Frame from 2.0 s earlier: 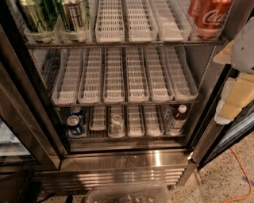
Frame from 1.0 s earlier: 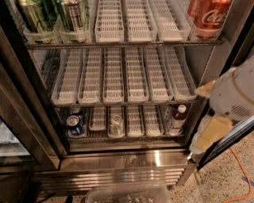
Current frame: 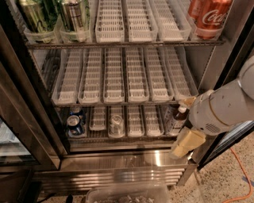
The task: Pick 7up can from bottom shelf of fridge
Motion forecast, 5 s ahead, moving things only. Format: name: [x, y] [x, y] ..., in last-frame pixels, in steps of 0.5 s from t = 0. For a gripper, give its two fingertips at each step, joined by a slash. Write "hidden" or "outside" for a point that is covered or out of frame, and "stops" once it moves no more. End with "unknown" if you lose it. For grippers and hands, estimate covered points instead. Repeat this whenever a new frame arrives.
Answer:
robot gripper: [179, 102]/[171, 156] [168, 114]/[157, 166] [155, 128]/[138, 175] [150, 128]/[131, 173] [145, 127]/[124, 171] [141, 131]/[116, 173] [137, 137]/[107, 173] [137, 136]/[104, 167] [138, 134]/[103, 162] [139, 132]/[103, 158] [139, 130]/[103, 154]

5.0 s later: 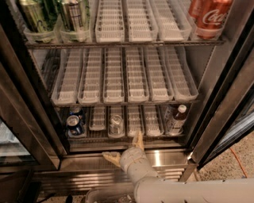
robot gripper: [139, 130]/[103, 154] [138, 127]/[101, 149] [136, 124]/[99, 143] [134, 123]/[100, 140] [133, 122]/[102, 137] [131, 121]/[103, 134] [129, 122]/[104, 133] [129, 122]/[106, 132] [130, 121]/[107, 130] [129, 120]/[106, 129] [127, 119]/[105, 127]

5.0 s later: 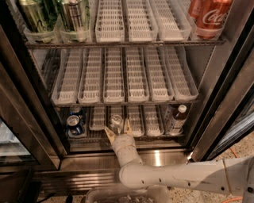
silver 7up can: [116, 125] [116, 125] [116, 125] [117, 125] [117, 125] [117, 124] [117, 123] [119, 123] [120, 126] [122, 137] [127, 140]
robot gripper: [127, 119]/[105, 127] [126, 118]/[106, 125] [125, 118]/[107, 124] [126, 119]/[108, 124] [126, 119]/[108, 124] [126, 118]/[107, 123] [126, 117]/[107, 122] [129, 117]/[109, 122] [130, 120]/[110, 126] [133, 129]/[112, 136] [138, 131]/[116, 138]

